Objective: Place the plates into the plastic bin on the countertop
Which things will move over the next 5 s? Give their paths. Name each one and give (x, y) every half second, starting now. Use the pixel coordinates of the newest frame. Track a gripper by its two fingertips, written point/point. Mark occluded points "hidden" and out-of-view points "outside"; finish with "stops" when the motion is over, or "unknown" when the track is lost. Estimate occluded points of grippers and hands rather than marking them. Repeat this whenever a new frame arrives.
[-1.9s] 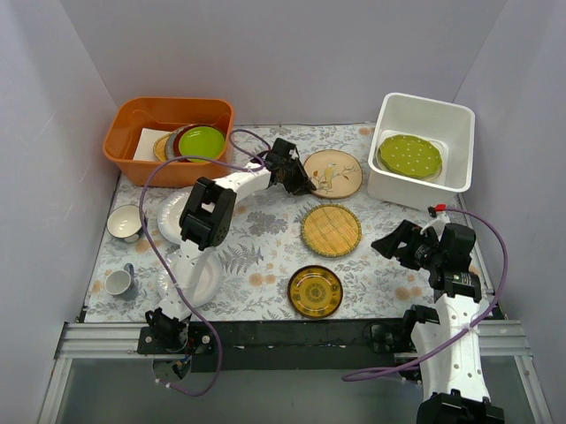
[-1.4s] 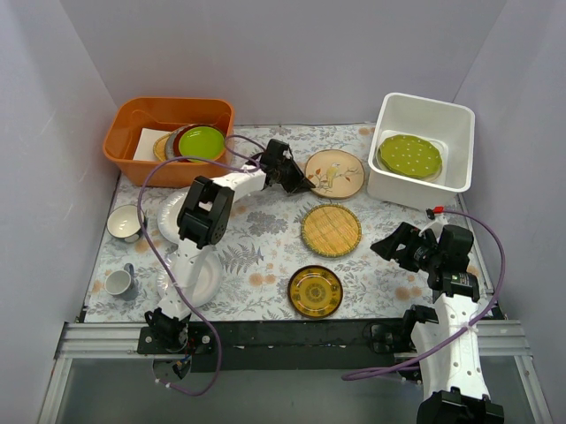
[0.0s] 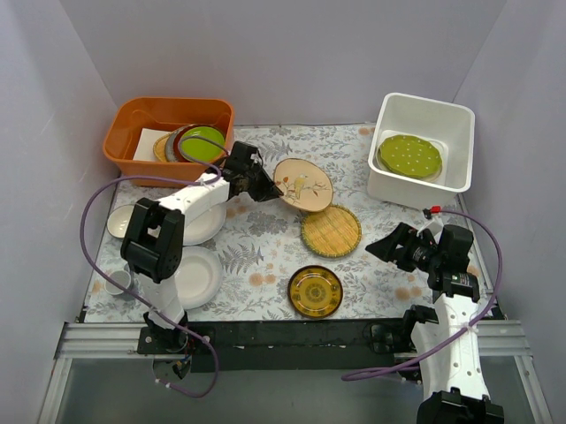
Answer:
beige plate with bird pattern: (302, 185) (307, 198) (322, 226) (338, 239) (339, 244) (337, 252) (337, 255) (341, 253) (348, 231) (358, 193) (380, 154)
robot's left gripper: (281, 194)/(282, 193) (279, 210)/(280, 208) (300, 237)/(301, 236) (309, 244)/(311, 243) (312, 254)/(314, 253) (307, 260)/(309, 259) (297, 261)/(316, 251) (291, 247)/(318, 236) (265, 249)/(297, 241) (251, 258)/(285, 253) (248, 274)/(282, 271)
robot's right gripper: (367, 246)/(382, 253) (362, 246)/(373, 253) (360, 246)/(370, 252) (359, 249)/(369, 257) (358, 256)/(365, 262) (360, 259)/(360, 259) (361, 260)/(361, 260) (365, 262)/(365, 262) (373, 238)/(373, 238) (385, 198)/(385, 198) (407, 159)/(407, 159)

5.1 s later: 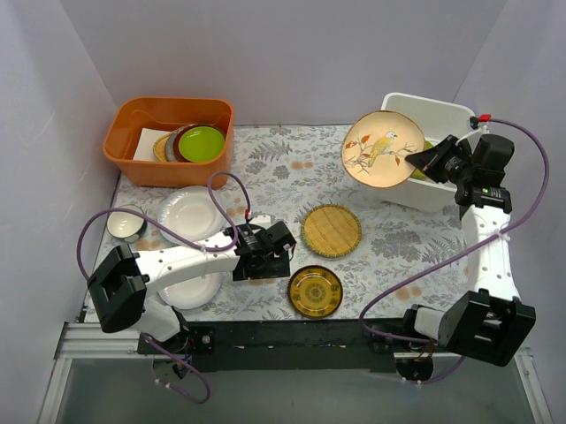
beige plate with bird pattern: (383, 148) (406, 147) (415, 147) (417, 149) (415, 151) (411, 151) stops
robot's left gripper: (247, 276)/(280, 274) (240, 296)/(274, 295) (244, 301)/(277, 300) (247, 299)/(280, 298) (247, 298)/(281, 298) (246, 298)/(279, 297) (244, 297)/(277, 297) (240, 297)/(274, 296) stops
robot's right gripper: (409, 157)/(409, 157) (429, 160)/(429, 160) (436, 158)/(436, 158) (439, 163)/(439, 163) (432, 164)/(432, 164) (430, 162)/(430, 162) (422, 161)/(426, 166) (414, 161)/(422, 171) (413, 160)/(424, 174) (420, 151)/(433, 166) (412, 142)/(428, 154)

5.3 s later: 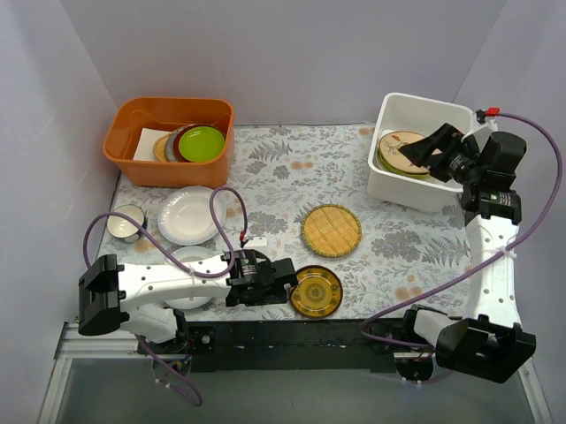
robot's left gripper: (240, 299)/(276, 296) (245, 301)/(280, 297) (258, 297)/(292, 293) (272, 291)/(305, 284) (274, 271)/(304, 261) (278, 259)/(304, 247) (284, 256)/(309, 244) (292, 252)/(315, 240) (306, 245)/(319, 237) (314, 241)/(315, 240) (305, 242)/(307, 241)
robot's right gripper: (401, 148)/(417, 157) (365, 194)/(382, 199) (355, 239)/(370, 244) (351, 264)/(364, 270) (349, 264)/(362, 271) stops

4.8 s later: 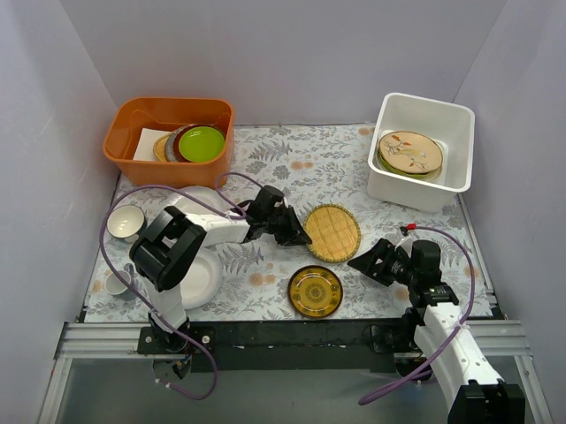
woven bamboo plate: (332, 233) (326, 233) (327, 242) (330, 252) (332, 257) (335, 256) (342, 238) (351, 201) (378, 168) (407, 156) (419, 151)
robot's left gripper: (309, 242)/(310, 241) (304, 241)/(305, 240) (303, 246)/(304, 245) (310, 262)/(312, 262) (304, 266)/(305, 265) (291, 264)/(310, 256) (275, 267)/(302, 260) (263, 275)/(292, 269) (254, 290)/(283, 284) stops
robot's right gripper: (349, 262)/(361, 269) (347, 264)/(357, 272) (346, 259)/(355, 265) (348, 258)/(353, 261) (349, 258)/(349, 258) (354, 263)/(354, 263) (362, 236)/(362, 236) (371, 204)/(371, 204) (394, 164)/(394, 164) (426, 161)/(426, 161) (437, 154)/(437, 154)

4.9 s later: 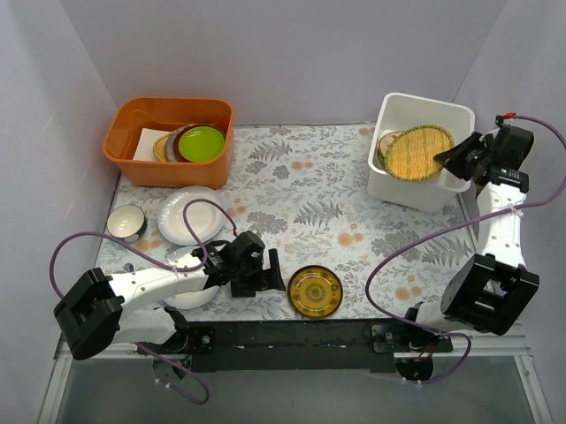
woven bamboo plate: (419, 153) (419, 142) (420, 147) (413, 148) stops
robot's left gripper: (255, 294)/(284, 288) (257, 300)/(286, 293) (260, 303)/(288, 296) (262, 304)/(290, 296) (264, 306)/(291, 298) (264, 306)/(291, 298) (263, 307)/(291, 300) (261, 305)/(289, 297) (261, 302)/(289, 295) (258, 293)/(289, 286) (251, 261)/(281, 252)
robot's right gripper: (437, 157)/(437, 157) (436, 148)/(436, 148) (438, 152)/(438, 152) (425, 155)/(425, 155) (418, 153)/(423, 161) (414, 152)/(424, 166) (418, 153)/(431, 168) (424, 144)/(439, 159) (386, 151)/(404, 158) (331, 201)/(348, 203) (297, 226)/(313, 227)

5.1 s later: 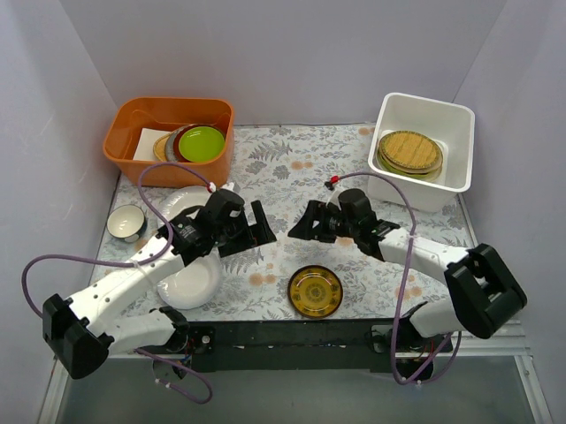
white paper plate: (192, 216) (192, 216) (192, 216) (191, 216) (191, 216) (192, 216) (190, 216) (192, 218) (199, 221) (220, 226) (238, 223)
robot's left gripper: (245, 247)/(275, 238) (222, 214)/(249, 201) (209, 213)/(234, 198) (208, 215)/(233, 201) (209, 215)/(234, 201) (211, 219)/(235, 205) (211, 221)/(235, 207) (210, 222)/(235, 208) (210, 223)/(234, 209) (210, 225)/(234, 211) (210, 234)/(234, 220)
robot's right gripper: (289, 233)/(304, 235) (256, 242)/(270, 244) (223, 238)/(236, 241) (212, 229)/(224, 236) (217, 216)/(221, 218) (219, 213)/(220, 214) (213, 217)/(219, 221) (213, 222)/(213, 223) (218, 226)/(219, 226) (241, 231)/(242, 232) (263, 222)/(264, 222)

